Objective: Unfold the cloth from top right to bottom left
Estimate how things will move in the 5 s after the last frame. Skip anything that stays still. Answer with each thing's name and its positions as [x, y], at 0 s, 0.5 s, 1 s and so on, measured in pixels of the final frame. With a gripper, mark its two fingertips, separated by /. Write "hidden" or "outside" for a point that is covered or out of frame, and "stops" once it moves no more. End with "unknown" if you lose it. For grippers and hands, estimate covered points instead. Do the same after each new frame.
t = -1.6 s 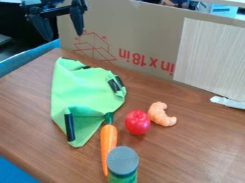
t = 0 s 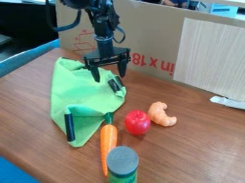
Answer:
green cloth with black tape: [84, 98] [84, 98] [83, 98] [83, 97] [82, 97] [80, 97] [69, 90] [63, 94] [56, 99] [48, 101] [44, 103]
black robot gripper: [98, 82]/[122, 77] [100, 87]/[120, 84] [107, 89]/[114, 87] [106, 80]/[110, 79] [88, 63]/[93, 62] [49, 55]/[53, 52] outside outside outside outside outside

